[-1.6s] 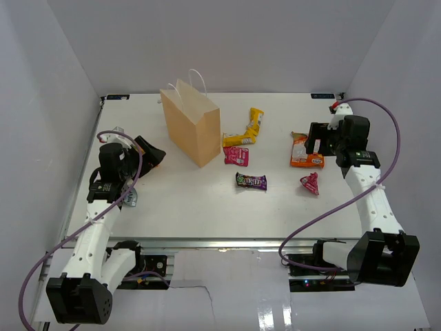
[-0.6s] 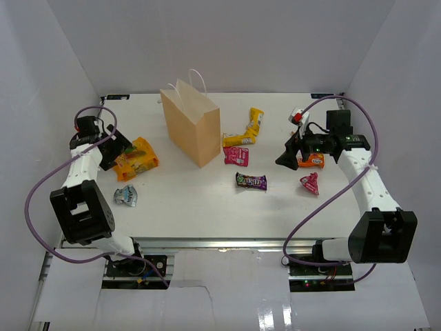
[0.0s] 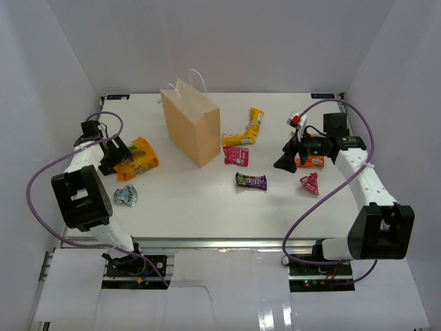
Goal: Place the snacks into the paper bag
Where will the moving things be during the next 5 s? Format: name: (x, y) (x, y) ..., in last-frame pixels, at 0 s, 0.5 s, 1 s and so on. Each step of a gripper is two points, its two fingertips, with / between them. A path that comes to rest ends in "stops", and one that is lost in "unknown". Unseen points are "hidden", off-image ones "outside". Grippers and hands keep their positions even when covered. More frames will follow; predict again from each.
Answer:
large yellow-orange snack bag: (136, 159) (138, 158) (140, 156) (146, 157) (150, 154) (145, 137) (130, 98) (135, 68) (161, 61) (170, 73) (177, 82)
robot's left gripper: (116, 171)/(131, 159) (123, 170)/(127, 165) (129, 161)/(129, 161) (142, 160)/(142, 160) (143, 150)/(143, 150) (137, 137)/(137, 137) (120, 94)/(120, 94) (123, 63)/(123, 63) (153, 49)/(153, 49) (164, 60)/(164, 60) (167, 72)/(167, 72)

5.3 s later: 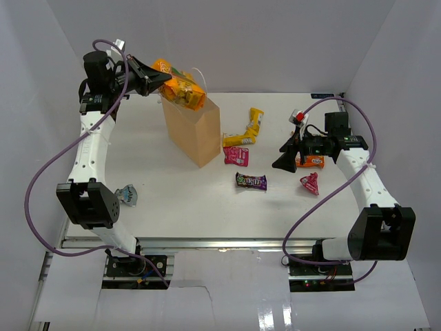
large yellow-orange snack bag: (179, 85) (181, 92) (185, 116) (187, 128) (187, 128) (187, 128) (187, 128) (187, 128) (187, 128) (187, 128) hidden
purple and brown candy packet: (251, 181) (251, 181) (251, 181) (251, 181) (251, 181) (251, 181) (252, 180) (232, 148) (204, 108) (191, 110) (189, 115)
robot's left gripper: (171, 76)/(171, 76) (172, 81)/(172, 81) (180, 84)/(181, 80) (176, 68)/(181, 59) (123, 101)/(144, 90) (135, 186)/(152, 170) (139, 193)/(152, 175) (143, 199)/(154, 180) (146, 198)/(156, 180) (146, 200)/(156, 181) (135, 208)/(147, 190)
robot's right gripper: (272, 164)/(279, 150) (272, 164)/(279, 150) (272, 164)/(279, 150) (272, 164)/(281, 151) (269, 185)/(270, 165) (252, 185)/(252, 165) (250, 184)/(251, 175) (244, 173)/(244, 172) (197, 101)/(197, 100) (184, 99)/(197, 88) (229, 114)/(241, 96)

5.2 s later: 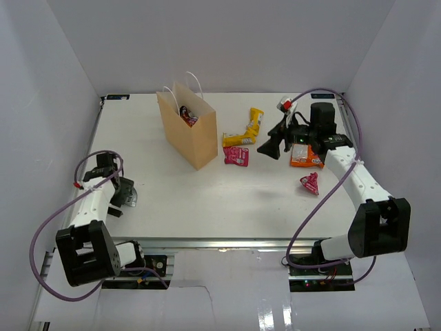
silver-blue snack packet: (126, 196) (127, 194) (132, 173) (155, 119) (193, 74) (189, 99) (189, 117) stops
orange and white snack pouch: (307, 150) (307, 150) (307, 150) (307, 150) (307, 150) (307, 150) (307, 150) (307, 150) (307, 150) (307, 149) (299, 141)
robot's left gripper: (121, 213)/(129, 194) (118, 203)/(123, 189) (125, 183)/(126, 179) (146, 103)/(148, 100) (188, 73)/(191, 70) (180, 96)/(183, 94) (176, 95)/(188, 87) (146, 115)/(167, 107) (147, 176)/(165, 165) (152, 179)/(168, 167) (157, 180)/(172, 169)
robot's right gripper: (257, 148)/(267, 133) (267, 160)/(277, 146) (268, 159)/(278, 146) (268, 158)/(278, 145) (270, 157)/(280, 143) (270, 158)/(281, 144) (273, 157)/(286, 146) (300, 153)/(322, 152) (291, 146)/(312, 146) (297, 152)/(311, 151) (304, 149)/(305, 149)

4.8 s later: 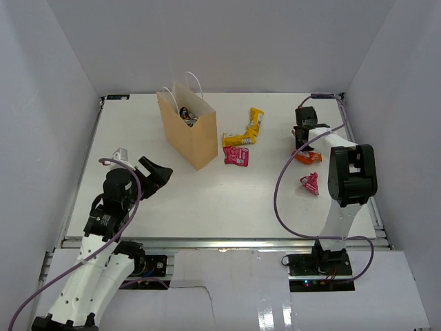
orange and white snack pouch: (306, 148) (289, 131) (237, 105) (189, 85) (187, 112) (185, 119) stops
flat pink snack packet: (236, 156) (236, 156) (236, 156) (236, 156) (236, 156) (236, 156) hidden hidden (236, 156) hidden (244, 161)
robot's left gripper: (156, 181)/(171, 169) (159, 178)/(173, 167) (161, 177)/(176, 167) (165, 178)/(178, 169) (173, 177)/(186, 168) (202, 192)/(219, 185) (232, 180)/(249, 168) (233, 168)/(247, 155) (228, 164)/(241, 156) (232, 162)/(235, 160) (235, 164)/(237, 164)
robot's right gripper: (305, 150)/(307, 150) (293, 137)/(294, 136) (220, 93)/(220, 92) (194, 92)/(194, 91) (195, 101)/(198, 96) (243, 104)/(250, 95) (293, 169)/(305, 165) (298, 170)/(309, 165) stops

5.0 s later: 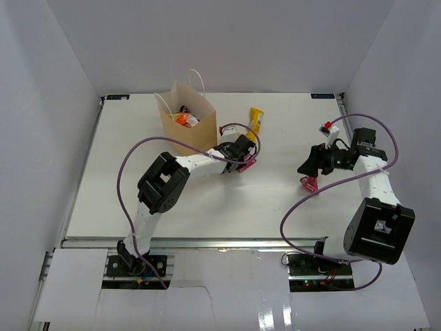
flat pink snack packet: (244, 161) (251, 174) (254, 182) (256, 186) (257, 185) (259, 160) (227, 108) (199, 105) (195, 117) stops
robot's left gripper: (235, 164)/(237, 164) (241, 178)/(243, 178) (245, 182)/(245, 183) (247, 187)/(248, 187) (249, 188)/(250, 188) (245, 178)/(257, 178) (197, 172)/(216, 173) (183, 191)/(201, 188) (177, 194)/(193, 187) (181, 195)/(200, 190) (187, 196)/(205, 191)
robot's right gripper: (298, 170)/(308, 165) (293, 176)/(302, 170) (262, 181)/(273, 180) (257, 181)/(268, 185) (258, 185)/(262, 187) (259, 176)/(260, 176) (239, 101)/(239, 100) (190, 90)/(192, 87) (222, 108)/(236, 86) (299, 185)/(318, 174) (295, 181)/(316, 181)

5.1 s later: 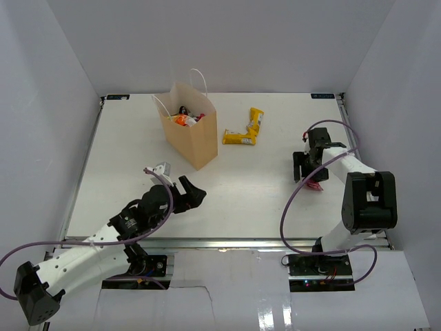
crumpled triangular pink packet: (312, 181) (305, 167) (269, 116) (191, 80) (183, 109) stops
yellow snack bar: (239, 138) (239, 138) (239, 138) (239, 138) (239, 138) (239, 138) (239, 138) (239, 138) (240, 139) (242, 137) (212, 111)
robot's left gripper: (187, 197)/(205, 192) (187, 199)/(205, 194) (188, 196)/(206, 192) (190, 197)/(208, 193) (192, 199)/(210, 195) (194, 200)/(213, 196) (197, 200)/(215, 196) (196, 201)/(215, 196) (196, 201)/(214, 197) (196, 198)/(214, 194) (198, 197)/(216, 194)
robot's right gripper: (297, 181)/(315, 181) (306, 174)/(307, 174) (271, 123)/(272, 122) (196, 86)/(196, 86) (193, 99)/(200, 90) (241, 114)/(251, 97) (244, 140)/(242, 120) (240, 145)/(239, 128) (239, 144)/(239, 138) (248, 140)/(249, 137) (215, 108)/(216, 104)

